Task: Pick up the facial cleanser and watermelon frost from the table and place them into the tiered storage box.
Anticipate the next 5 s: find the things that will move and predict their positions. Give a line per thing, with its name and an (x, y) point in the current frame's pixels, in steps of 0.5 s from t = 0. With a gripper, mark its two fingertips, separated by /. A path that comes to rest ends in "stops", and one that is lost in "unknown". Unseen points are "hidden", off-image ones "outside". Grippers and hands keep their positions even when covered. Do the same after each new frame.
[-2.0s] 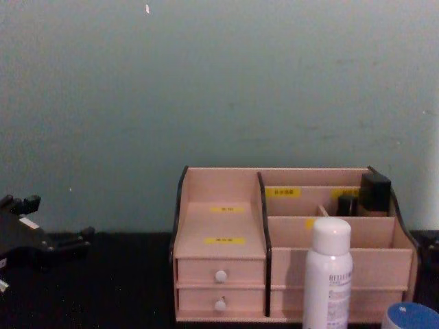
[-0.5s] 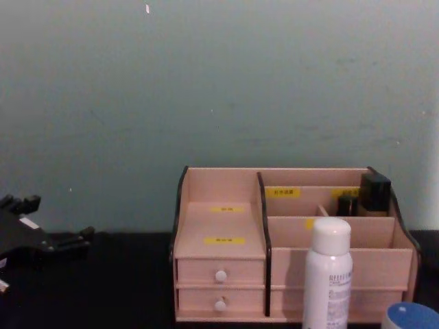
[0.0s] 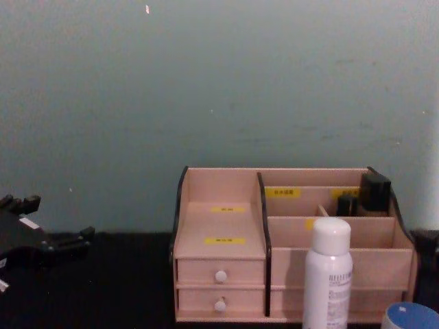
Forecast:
white spray bottle: (328, 293) (328, 293) (328, 293) (328, 293) (328, 293) (328, 293) (328, 293) (328, 293) (328, 292) (327, 264) (326, 182)
right gripper: outside (367, 293)/(403, 249) (340, 297)/(376, 258) (321, 292)/(357, 258) (311, 287)/(346, 257) (307, 289)/(341, 259) (307, 289)/(339, 261) (309, 286)/(338, 263) (311, 284)/(336, 264) (313, 257)/(339, 239) (311, 174)/(340, 162)

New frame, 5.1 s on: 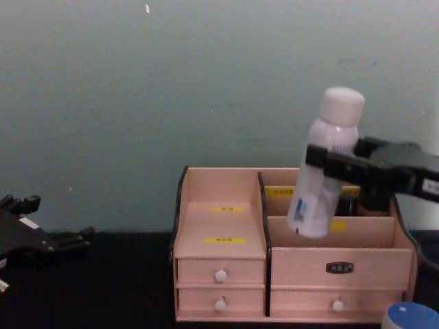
white spray bottle: (325, 163) (319, 156) (313, 149) (309, 169) (305, 188) (305, 193) (303, 194) stops
right gripper: (310, 155)/(340, 144) (304, 148)/(331, 139) (298, 142)/(322, 135) (294, 162)/(318, 154) (290, 181)/(313, 172) (289, 186)/(312, 177) (287, 187)/(316, 175) (285, 184)/(324, 168) (287, 176)/(327, 160) outside outside

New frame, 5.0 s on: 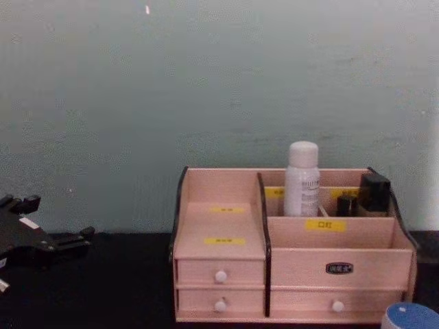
frosted jar with blue lid: (408, 328) (408, 328) (408, 328) (408, 328) (408, 328) (408, 328) (408, 328) (403, 326) (396, 320) (388, 314) (348, 282)
right gripper: outside (416, 326)/(438, 284) (409, 328)/(438, 294) (402, 328)/(438, 306) (401, 328)/(436, 314) (403, 328)/(428, 317) (406, 328)/(418, 318) (403, 325)/(410, 312) (396, 318)/(402, 301) (389, 311)/(394, 290) (349, 278)/(354, 256)

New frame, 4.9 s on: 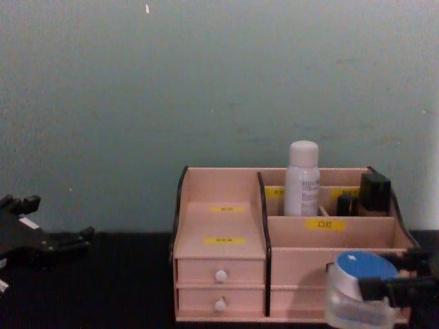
frosted jar with blue lid: (361, 292) (296, 242) (262, 220) (240, 215) (226, 213) (223, 209) (220, 209) stops
right gripper: (363, 289)/(367, 266) (295, 237)/(304, 216) (261, 215)/(270, 195) (238, 206)/(249, 189) (222, 203)/(234, 188) (217, 198)/(229, 186) (214, 199)/(226, 187) (213, 200)/(224, 189) (212, 201)/(225, 189) (210, 202)/(227, 187) (209, 202)/(228, 187)

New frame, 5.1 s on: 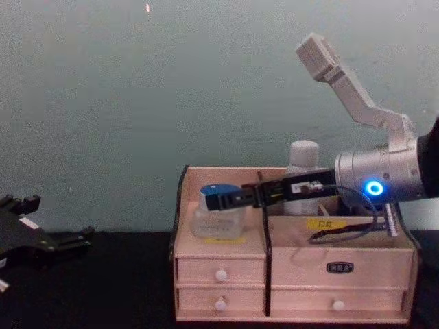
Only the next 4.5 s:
right gripper: (209, 202)/(228, 186) (245, 185)/(270, 174) (330, 190)/(355, 178) (431, 187)/(438, 174) outside outside outside outside outside outside

